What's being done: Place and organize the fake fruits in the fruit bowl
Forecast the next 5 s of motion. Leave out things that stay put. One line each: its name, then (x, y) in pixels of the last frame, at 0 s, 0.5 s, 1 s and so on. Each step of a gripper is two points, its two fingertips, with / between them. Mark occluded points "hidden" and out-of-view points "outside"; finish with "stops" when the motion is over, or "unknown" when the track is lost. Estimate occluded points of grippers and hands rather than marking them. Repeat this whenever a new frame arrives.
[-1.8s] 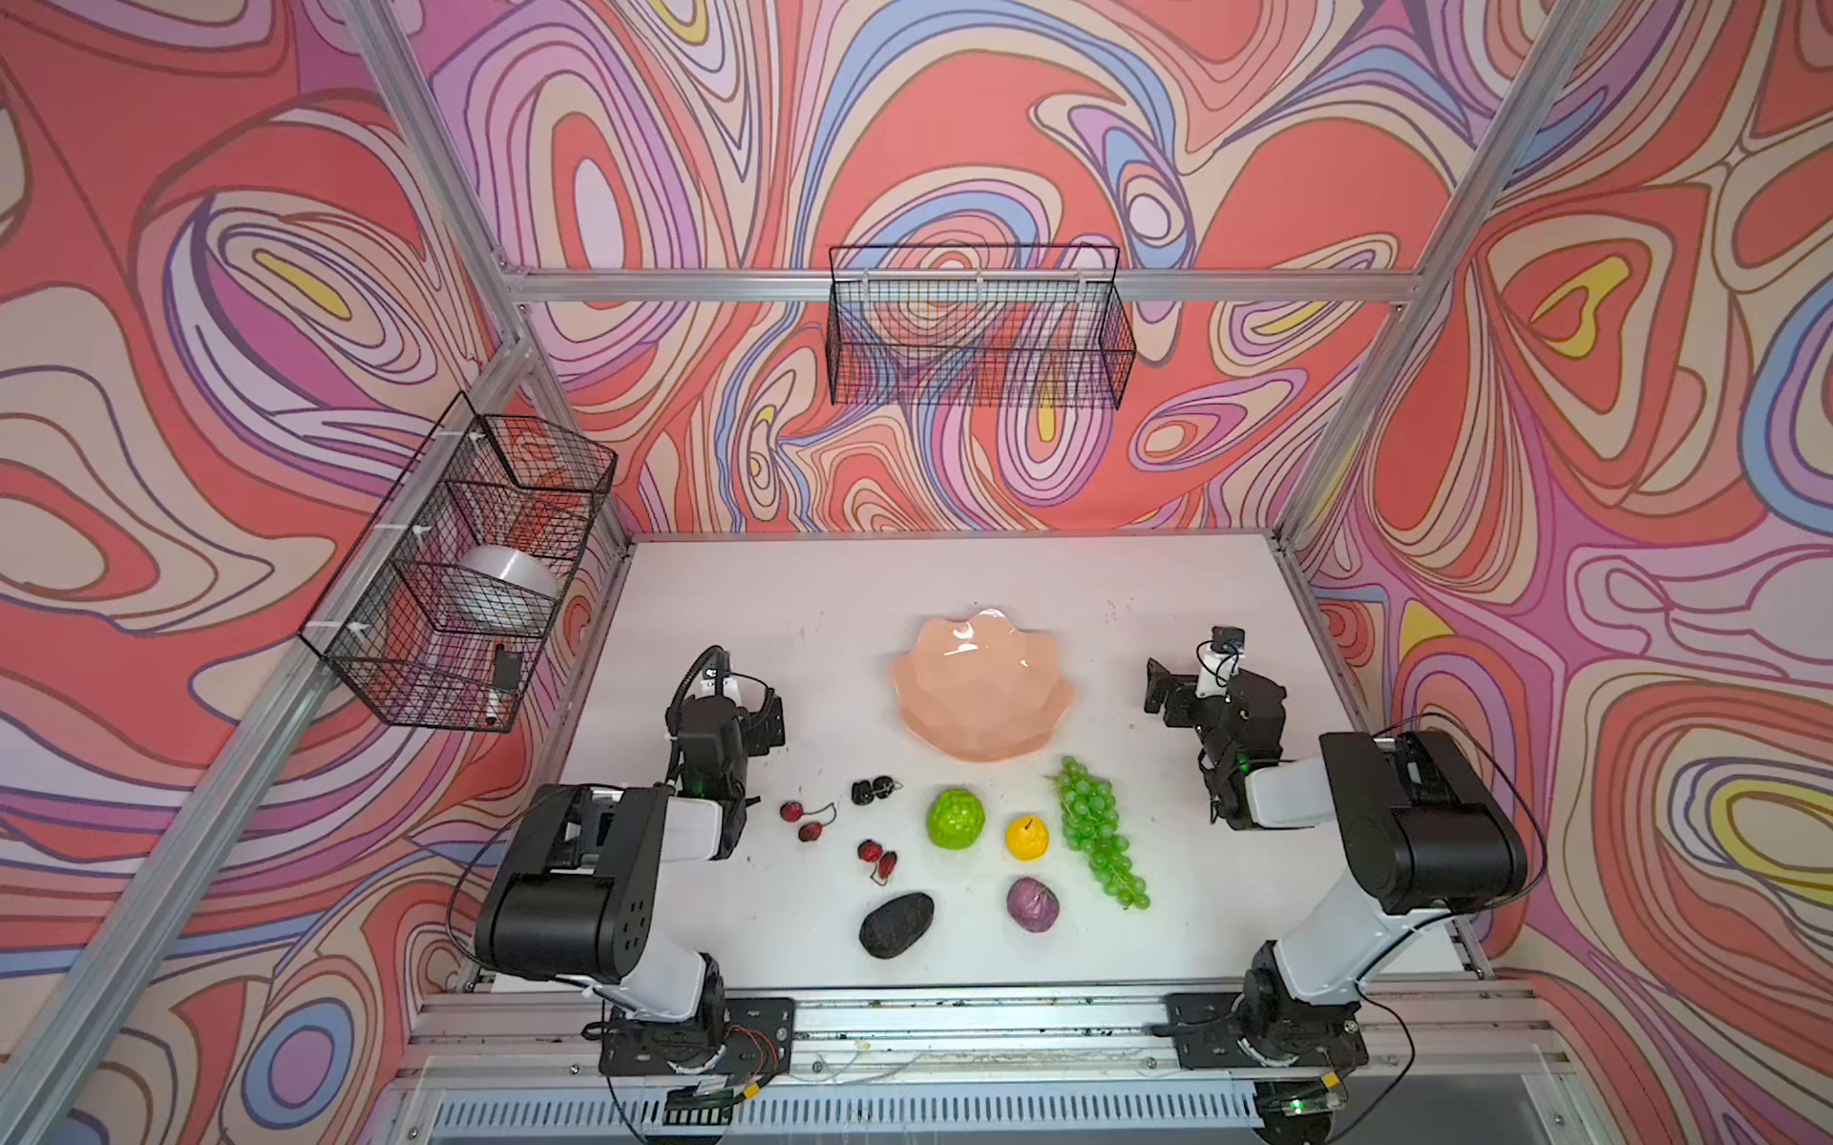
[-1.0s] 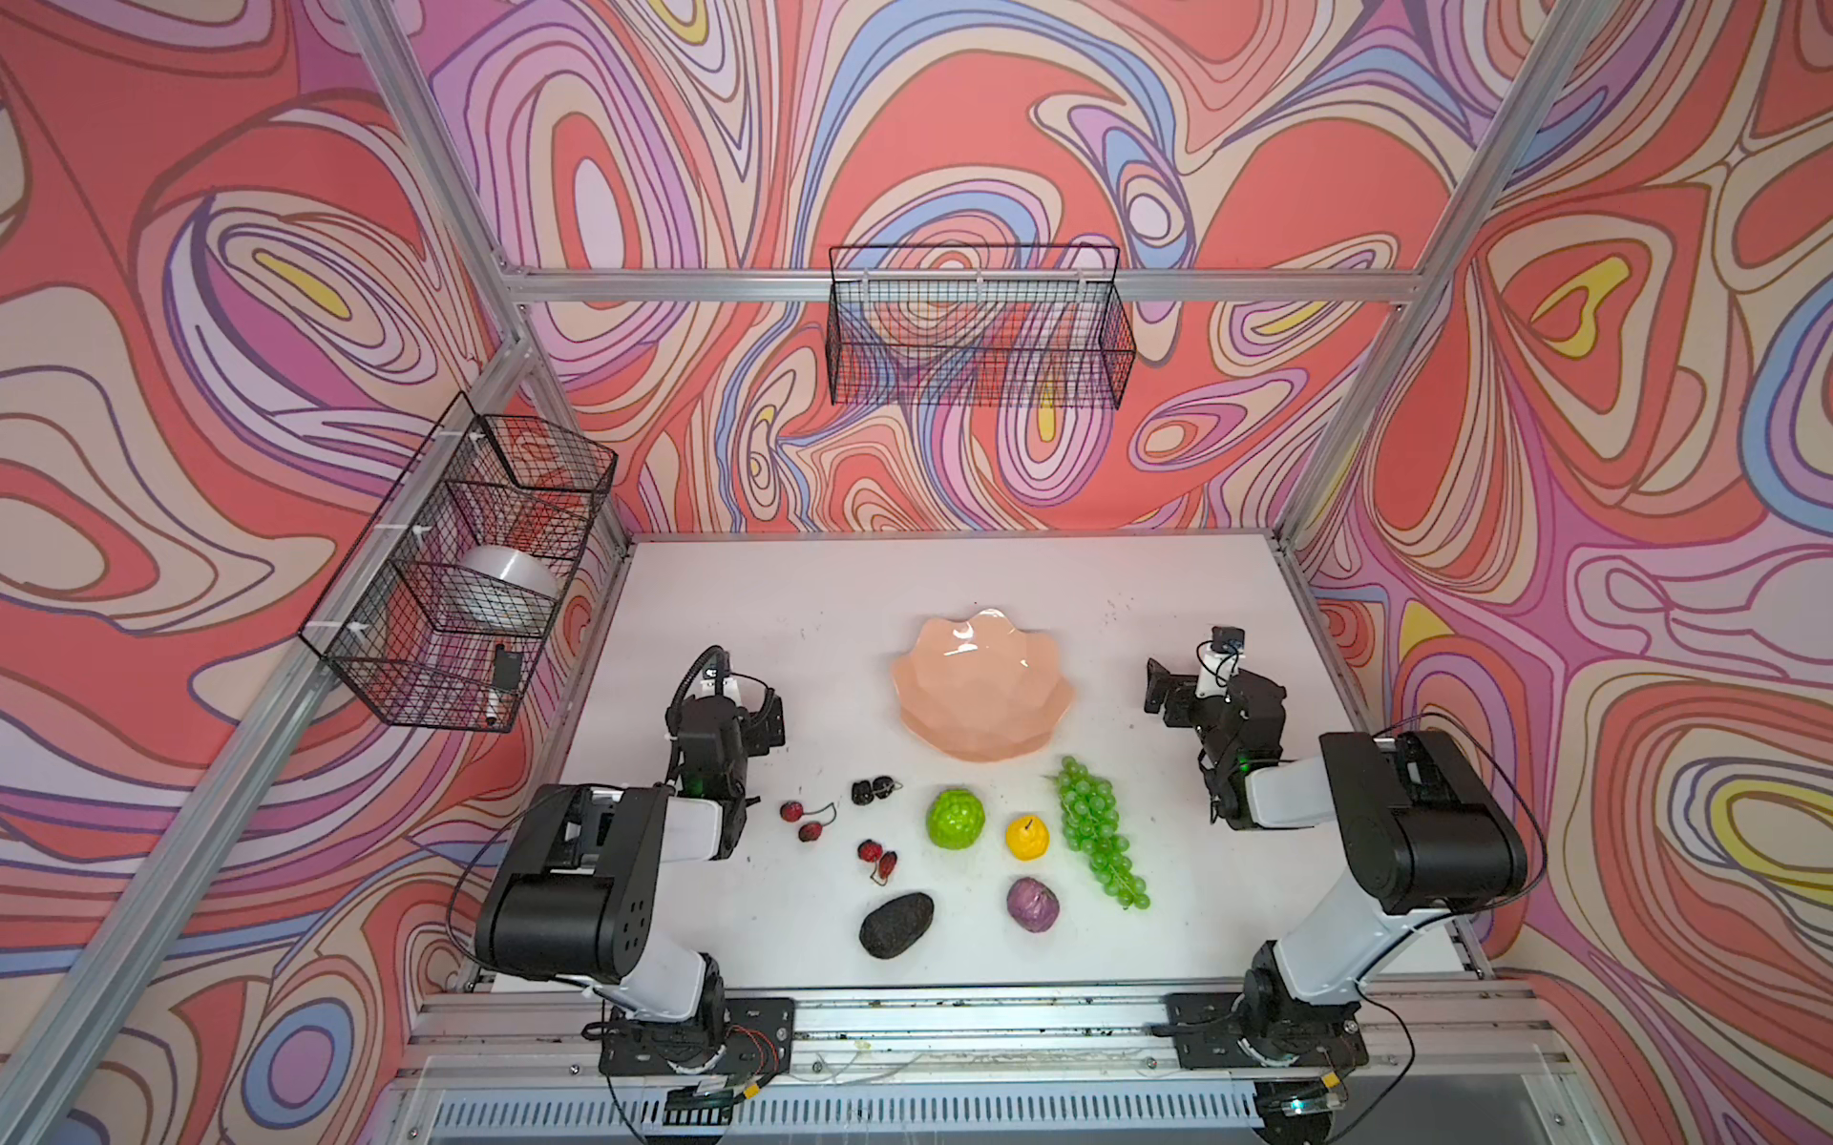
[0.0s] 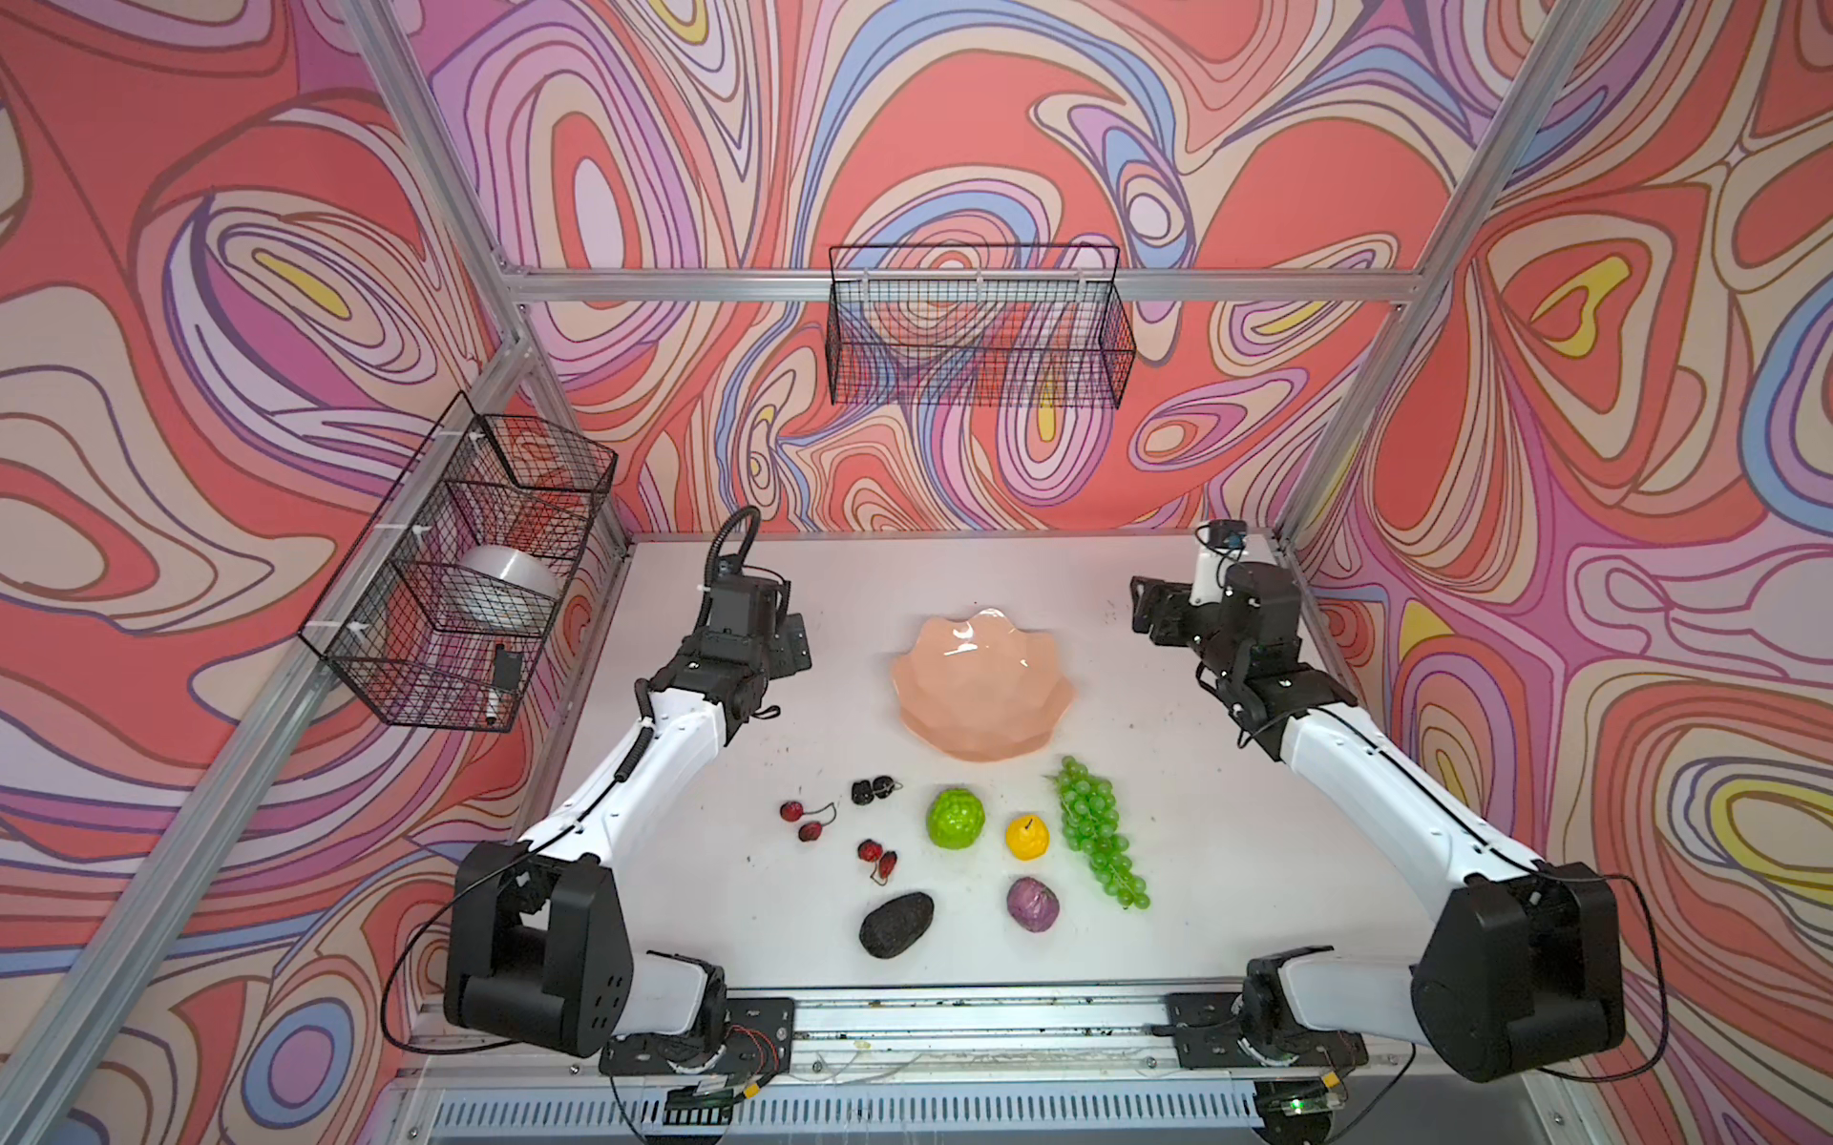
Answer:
yellow lemon: (1025, 836) (1025, 836) (1025, 836) (1025, 836) (1025, 836) (1025, 834) (1012, 691) (997, 667) (989, 672) stops
robot's left gripper: (720, 646)/(789, 632) (779, 724)/(847, 714) (793, 747)/(860, 735) (787, 752)/(854, 737) (785, 753)/(853, 739) (782, 755)/(850, 740) (778, 747)/(846, 732) stops
robot's right gripper: (1133, 582)/(1191, 586) (1024, 775)/(1077, 757) (997, 828)/(1044, 809) (994, 838)/(1038, 819) (999, 841)/(1036, 826) (1004, 843)/(1036, 829) (989, 696)/(1022, 686) (976, 672)/(1005, 664) (971, 667)/(998, 660) stops

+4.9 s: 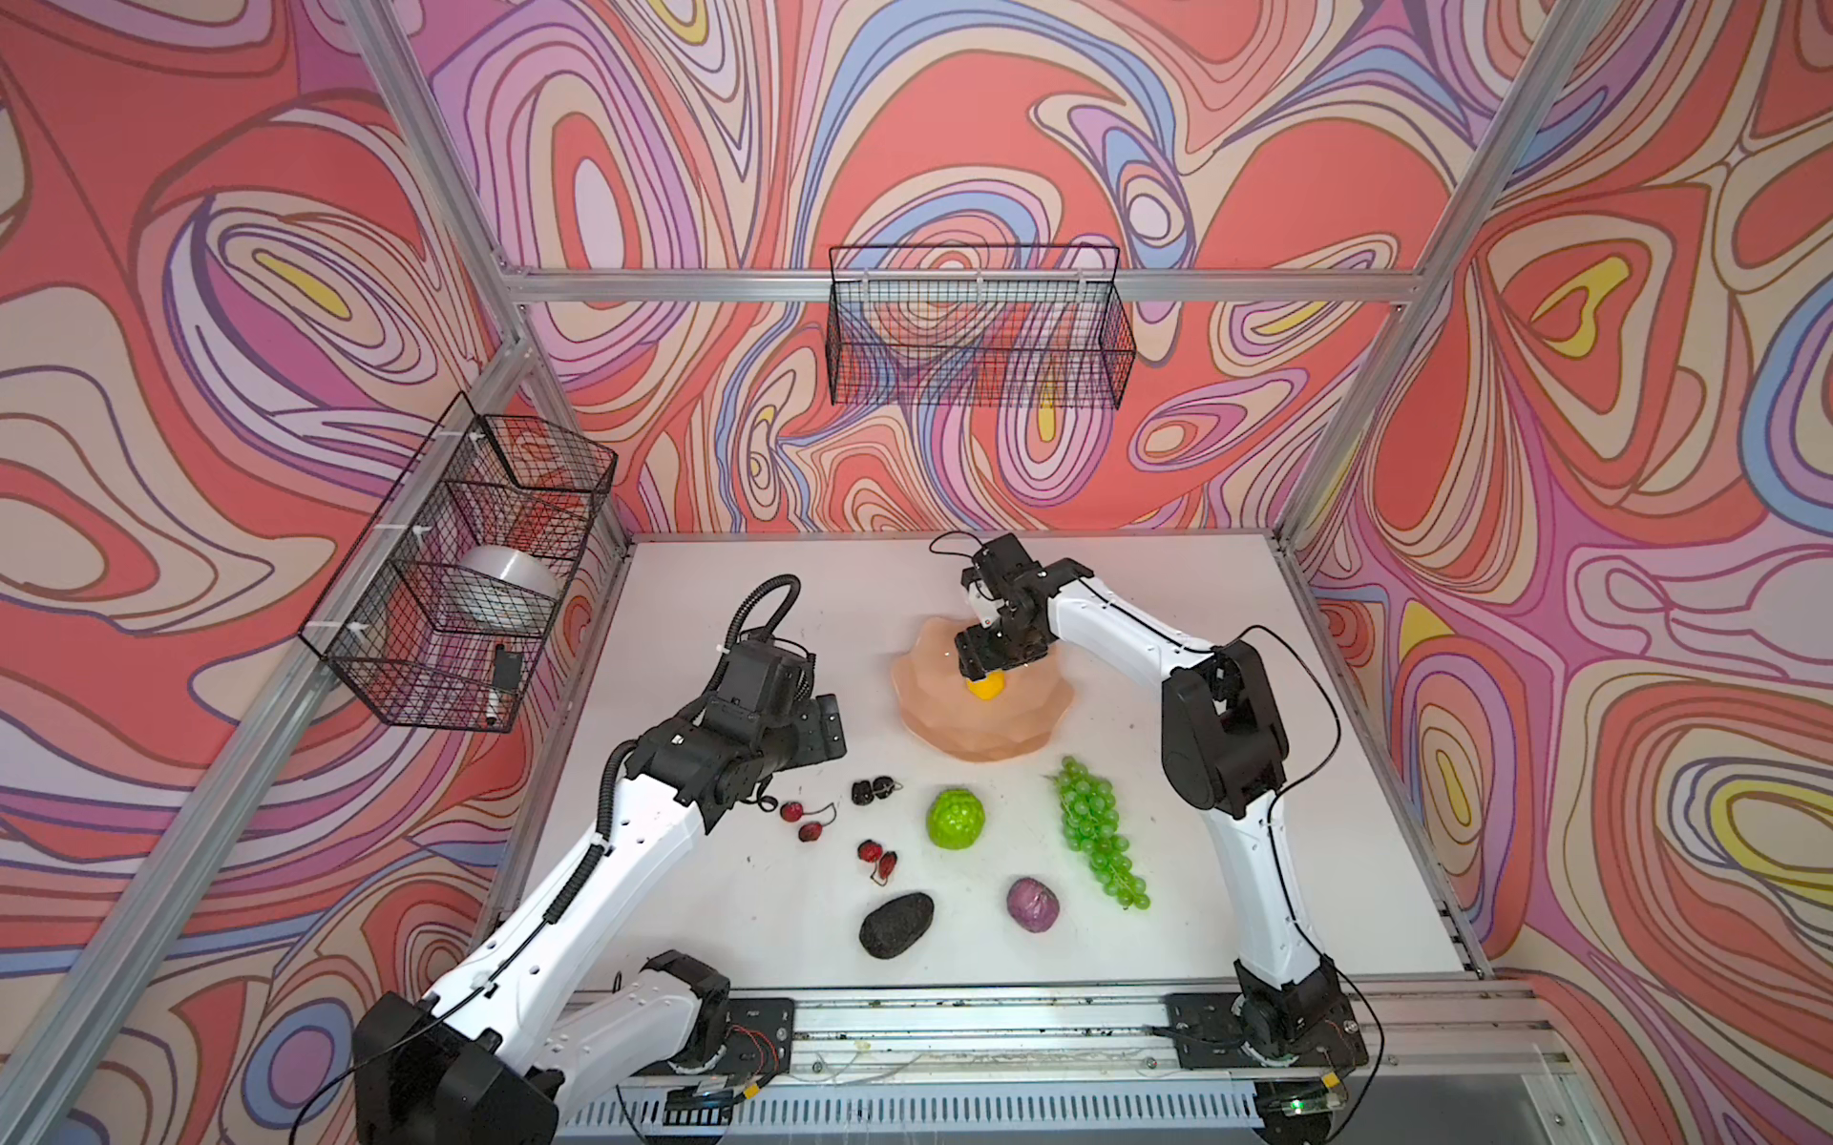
round green fruit: (954, 819) (954, 819) (954, 819) (954, 820) (953, 816) (949, 784) (939, 681) (951, 669) (953, 668) stops
robot's left gripper: (770, 735)/(837, 721) (855, 771)/(922, 771) (929, 801)/(997, 818) (928, 815)/(986, 832) (938, 820)/(978, 832) (929, 786)/(973, 793) (928, 682)/(968, 683) (937, 668)/(975, 669) (939, 666)/(977, 667) (938, 669)/(989, 670) (935, 646)/(989, 647)
robot's right gripper: (964, 670)/(1004, 657) (986, 618)/(1033, 604) (1027, 672)/(1080, 660) (1051, 681)/(1107, 671) (1049, 677)/(1105, 667) (1044, 683)/(1098, 672) stops

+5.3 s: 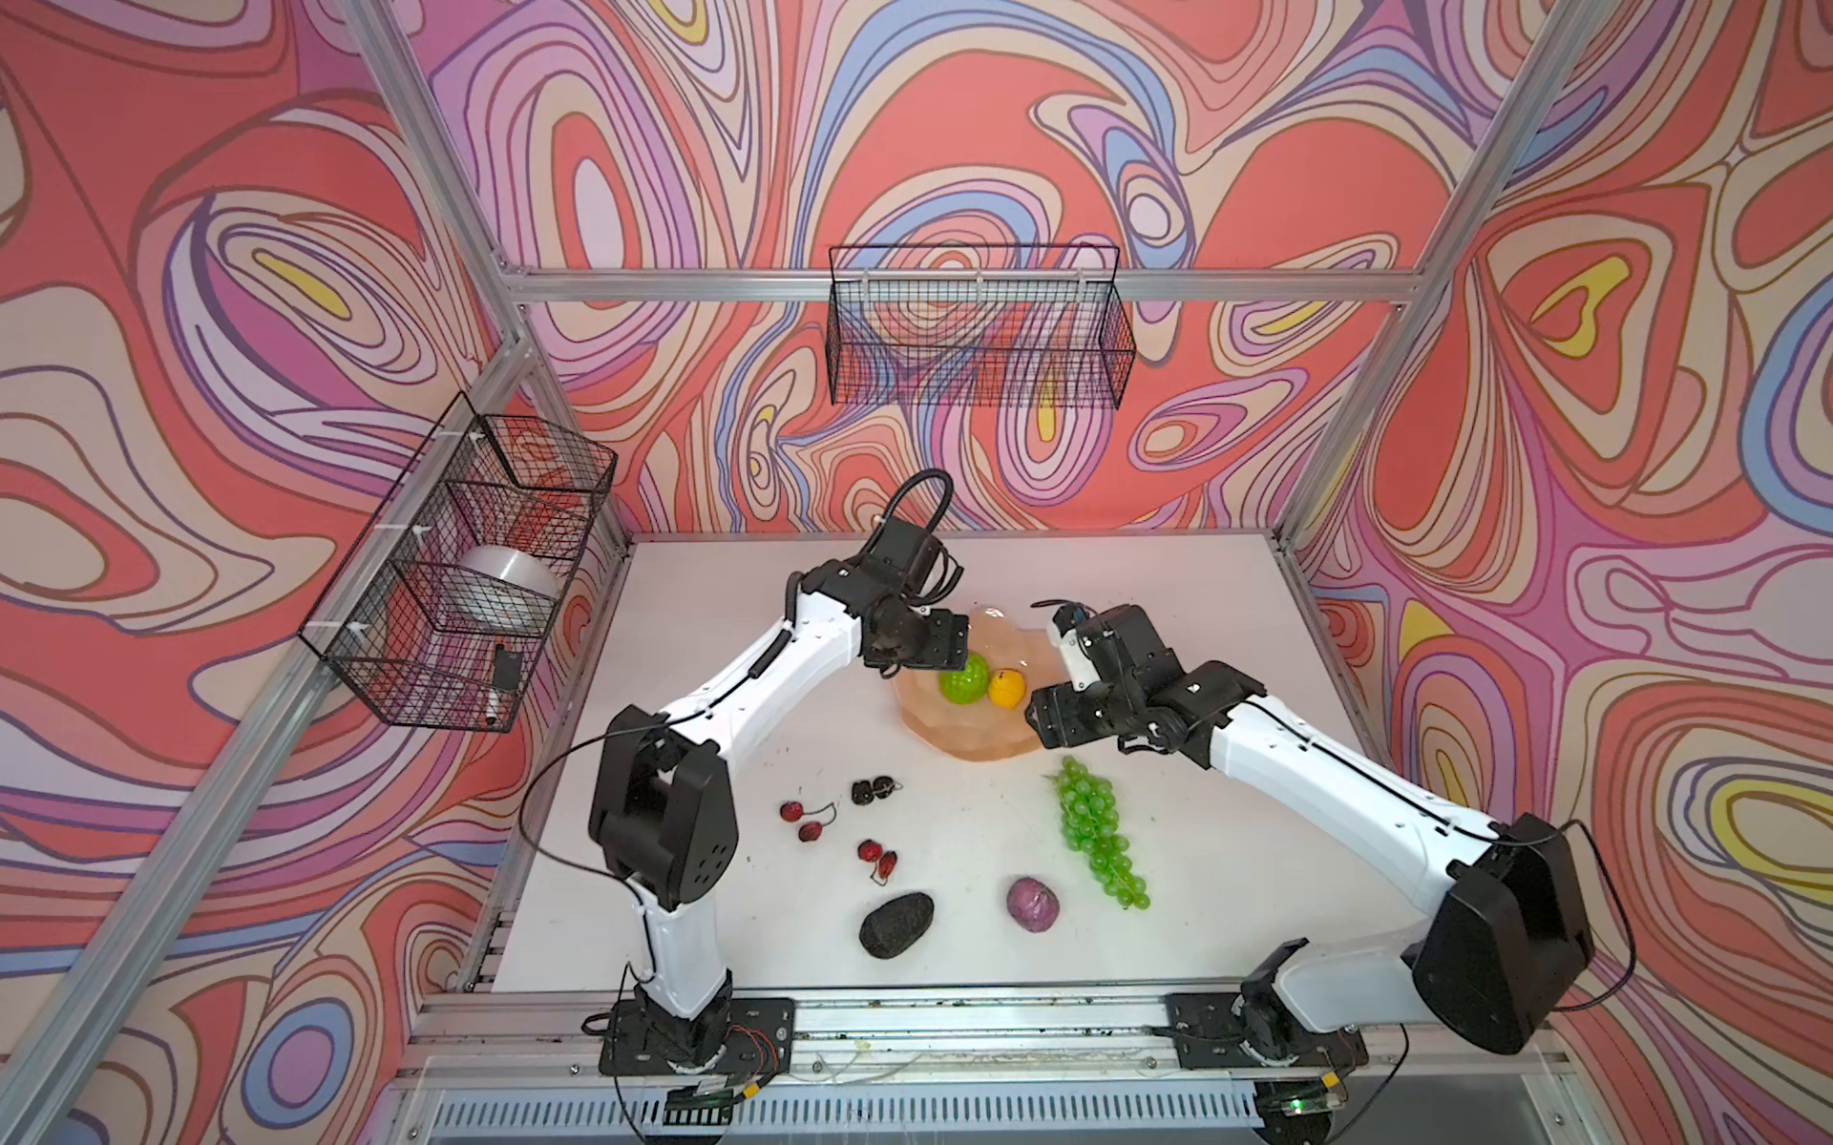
round purple fruit: (1031, 905) (1031, 905) (1031, 905) (1027, 886) (999, 754) (995, 704) stops
robot's left gripper: (910, 654)/(968, 656) (854, 715)/(916, 713) (856, 712)/(918, 710) (855, 715)/(916, 713) (832, 721)/(895, 716) (809, 724)/(876, 718) (806, 731)/(873, 725) (802, 757)/(875, 753) (839, 815)/(904, 816) (881, 902)/(943, 928) (864, 925)/(918, 950)
robot's right gripper: (1027, 717)/(1077, 704) (1013, 894)/(1063, 871) (1007, 912)/(1052, 892) (1009, 913)/(1044, 897) (977, 731)/(1012, 718) (977, 712)/(1007, 699) (984, 722)/(1013, 707) (978, 718)/(1017, 696) (974, 691)/(1020, 667) (992, 686)/(1042, 665) (995, 694)/(1045, 674)

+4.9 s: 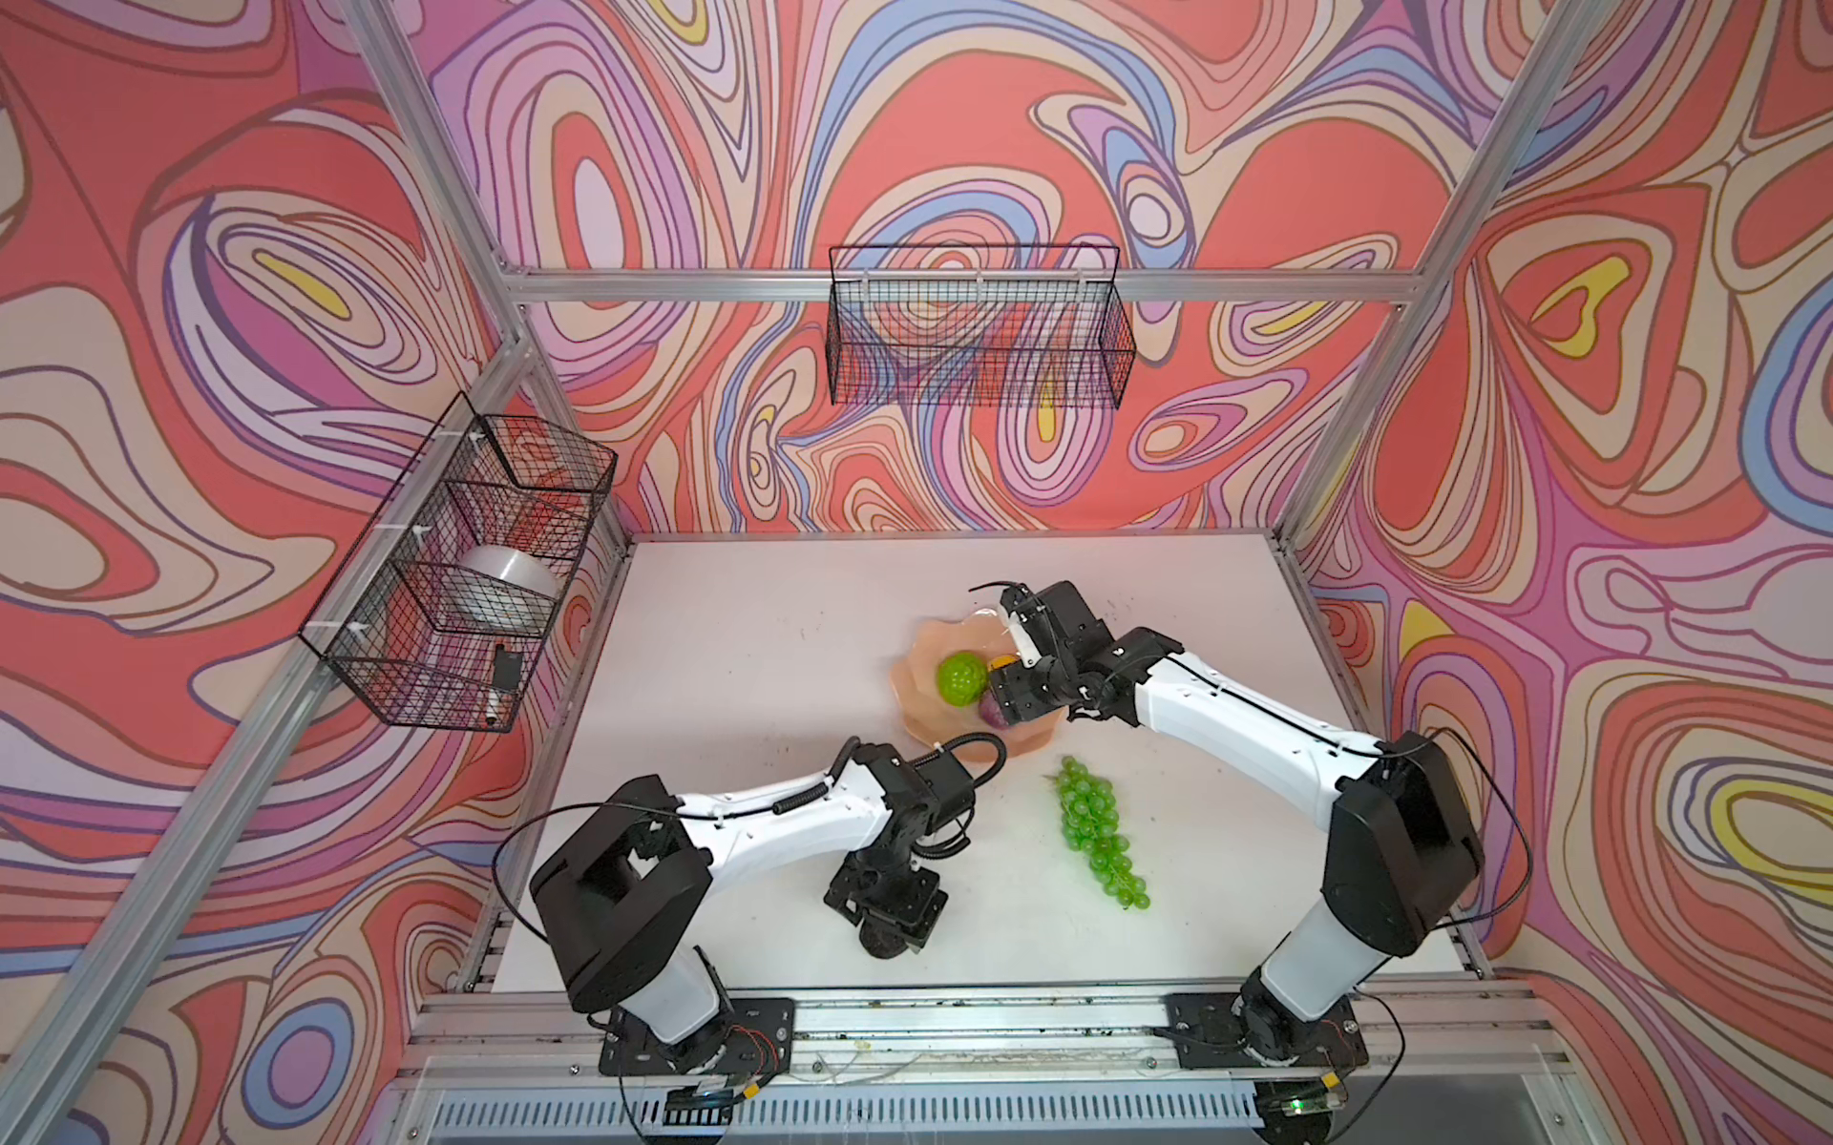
dark avocado: (897, 925) (908, 902) (931, 831) (941, 768) (946, 720) (951, 706) stops
robot's left gripper: (861, 924)/(918, 950) (874, 932)/(913, 948) (913, 840)/(952, 843) (935, 725)/(967, 709) (948, 713)/(975, 692) (944, 724)/(970, 702) (937, 726)/(978, 692) (909, 711)/(958, 684) (859, 750)/(914, 726) (825, 740)/(878, 712) (824, 742)/(877, 713)
robot's right gripper: (995, 693)/(1045, 673) (995, 696)/(1045, 677) (1001, 673)/(1052, 655) (992, 672)/(1041, 657) (1012, 679)/(1063, 666) (1016, 681)/(1066, 670) (1015, 687)/(1064, 675) (1035, 713)/(1077, 702) (1019, 806)/(1052, 781) (1028, 809)/(1048, 786) (1039, 804)/(1058, 782)

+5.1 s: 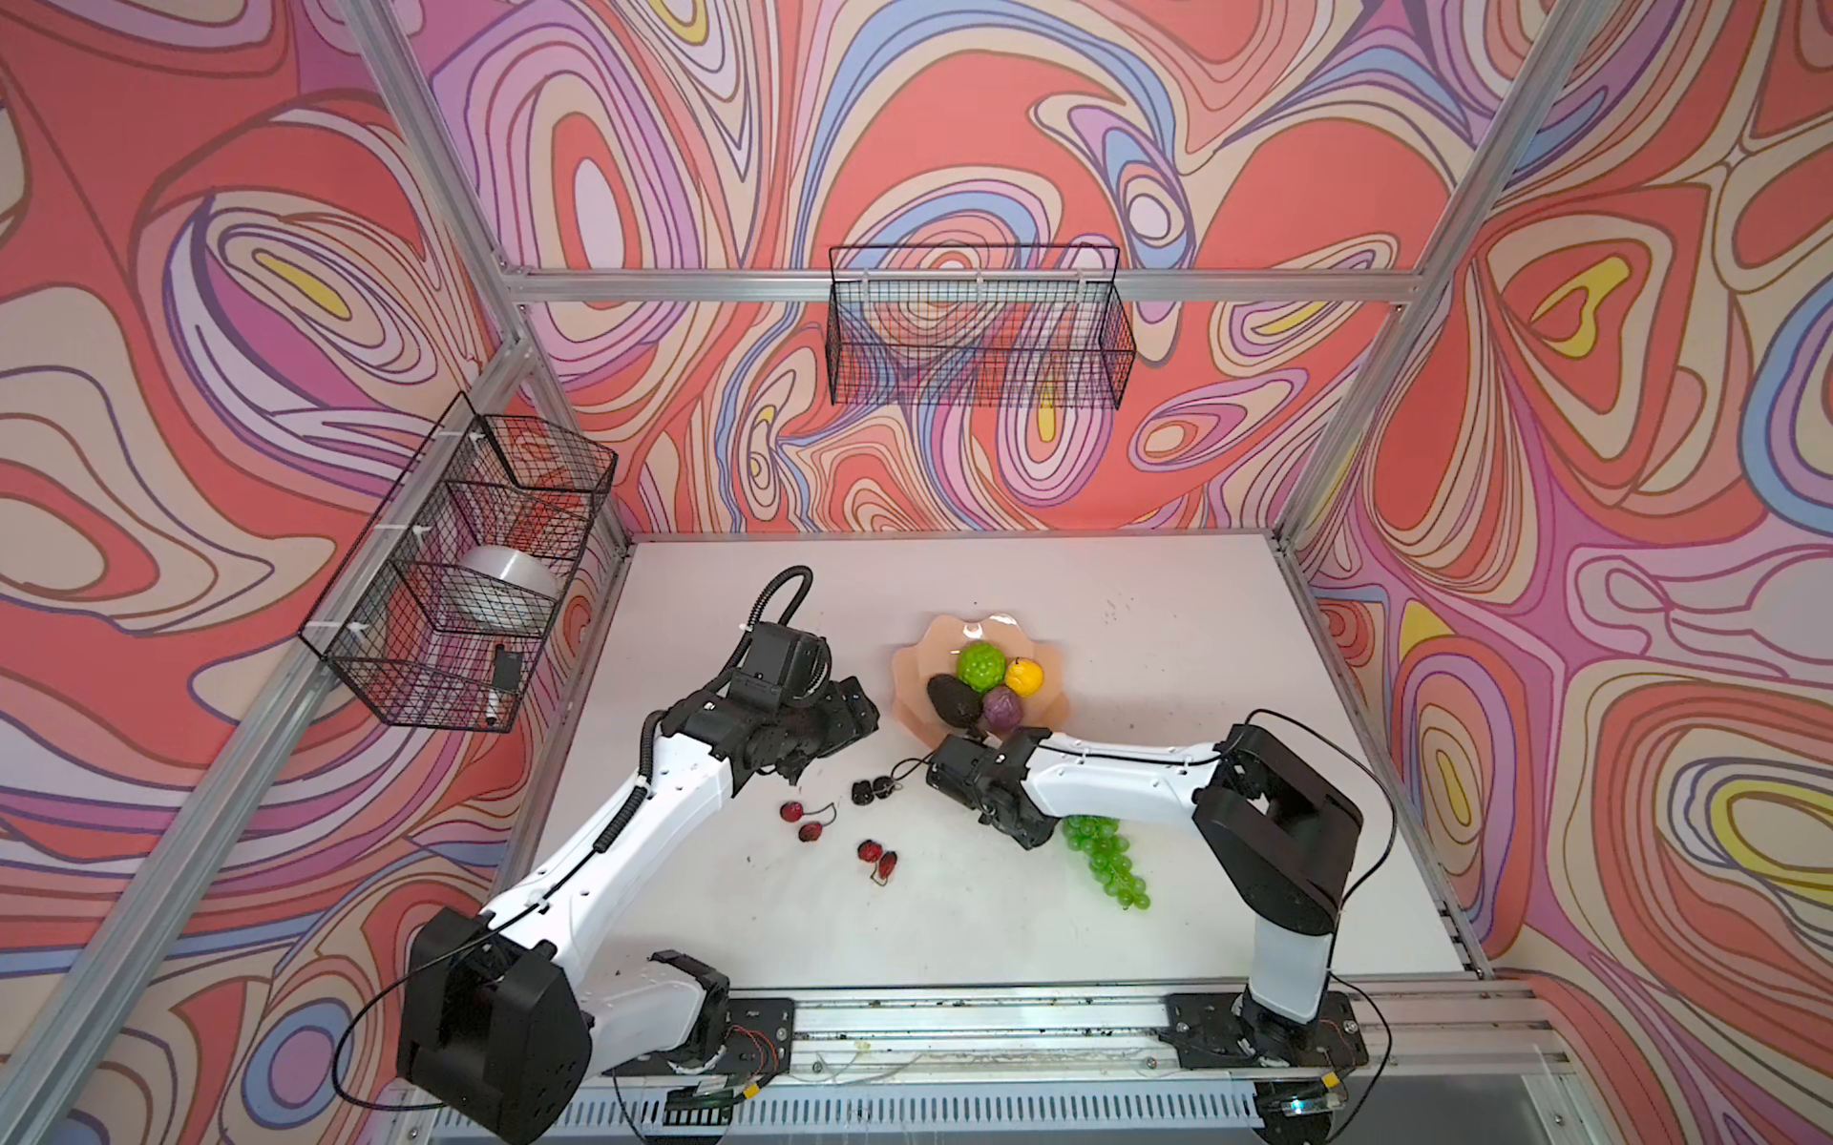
green grape bunch: (1097, 830) (1097, 830) (1099, 843) (1085, 827) (1021, 732) (939, 691) (954, 687) (939, 704) (969, 724) (983, 722) (993, 716)
robot's right gripper: (1044, 806)/(1062, 784) (1054, 792)/(1061, 784) (1059, 782)/(1060, 781) (1070, 760)/(1071, 759) (1046, 670)/(1048, 669) (949, 629)/(950, 628) (930, 632)/(931, 631) (938, 655)/(939, 655) (985, 672)/(986, 671) (1013, 677)/(1014, 677) (1024, 663)/(1025, 662)

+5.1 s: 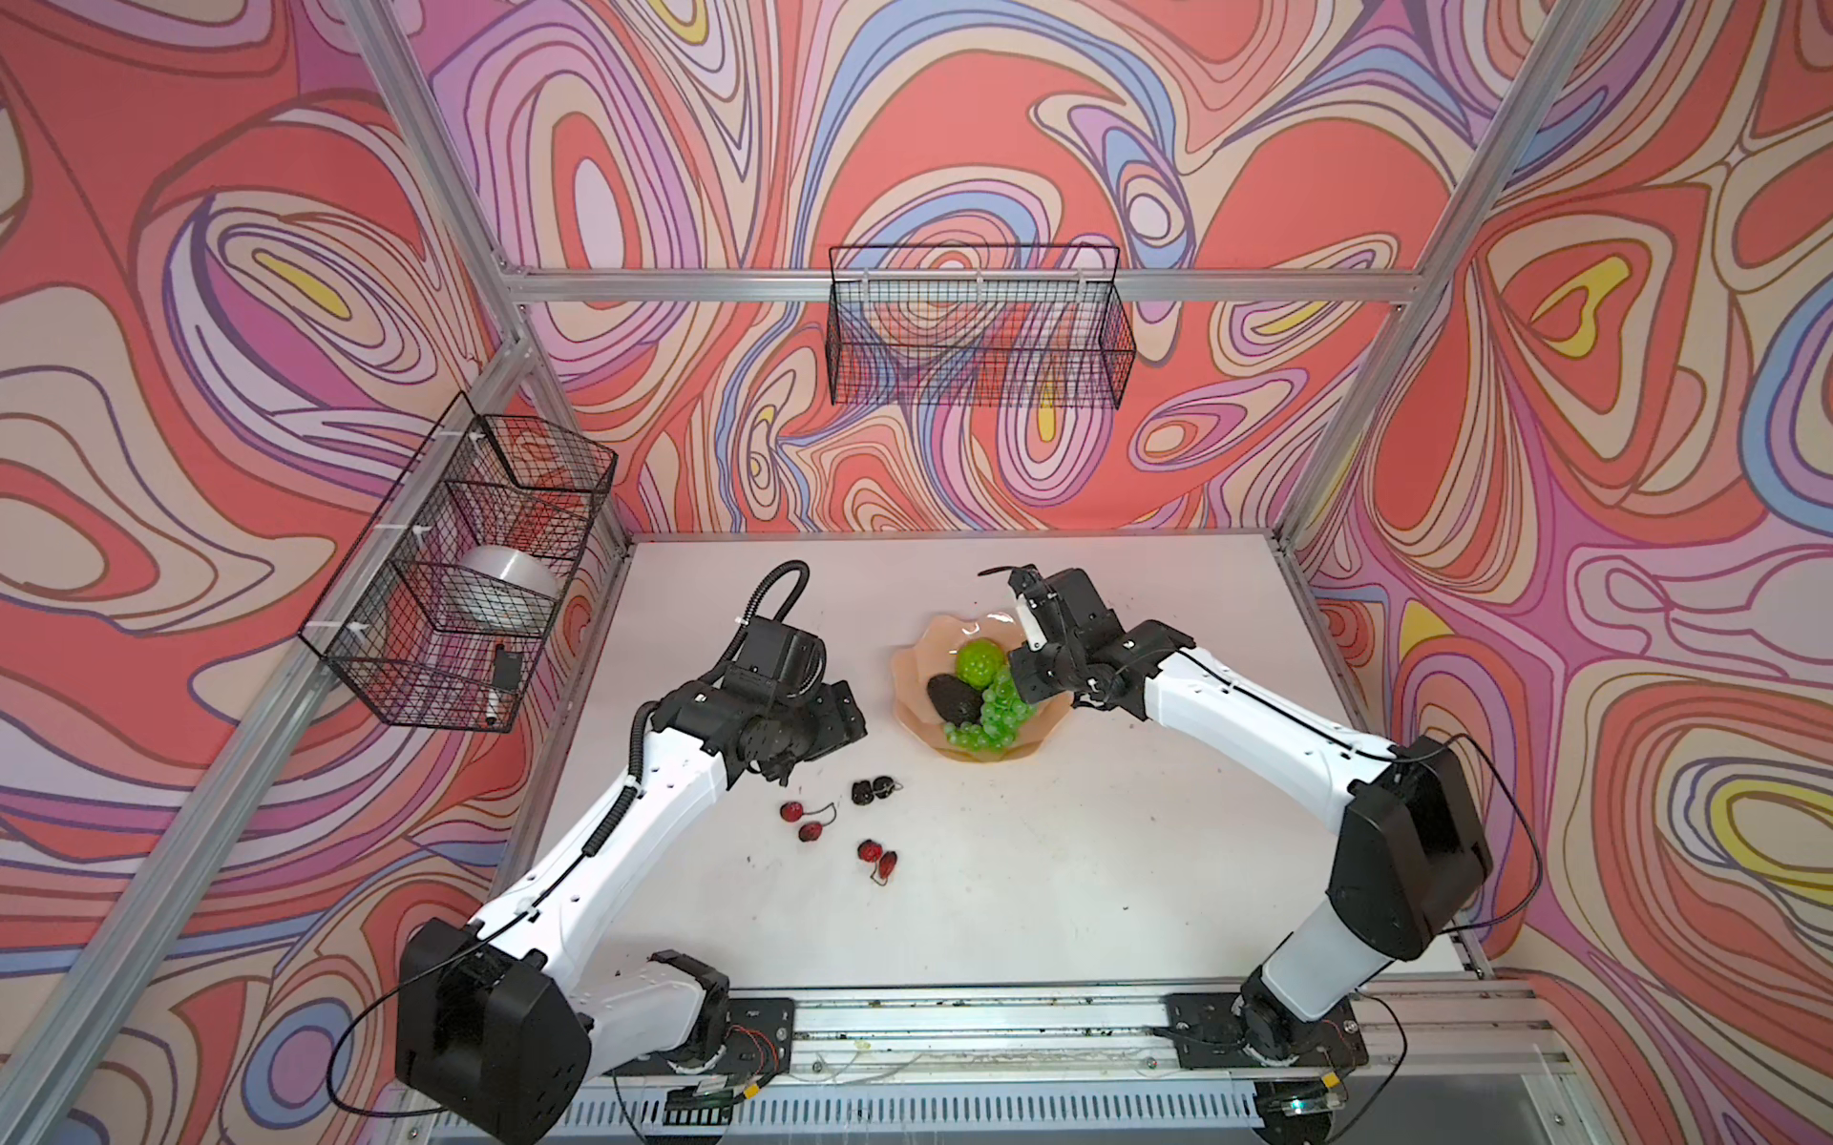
black cherry pair: (874, 787) (874, 787) (874, 787) (874, 787) (874, 787) (874, 787) (873, 792) (871, 800) (878, 774) (894, 716) (905, 670)
robot's left gripper: (806, 747)/(862, 720) (816, 745)/(872, 719) (824, 748)/(880, 723) (835, 776)/(886, 759) (872, 787)/(914, 785) (875, 782)/(906, 786) (889, 780)/(906, 784) (894, 778)/(896, 779) (887, 769)/(888, 769) (915, 657)/(916, 657) (922, 645)/(922, 645)
robot's right gripper: (1026, 661)/(1027, 661) (1037, 672)/(1039, 672) (1039, 675)/(1040, 674) (1019, 661)/(1054, 648) (1021, 639)/(1063, 623) (1027, 643)/(1070, 628) (1027, 645)/(1070, 630) (1026, 646)/(1069, 632) (1024, 647)/(1066, 633) (1014, 647)/(1053, 636) (1010, 652)/(1049, 642)

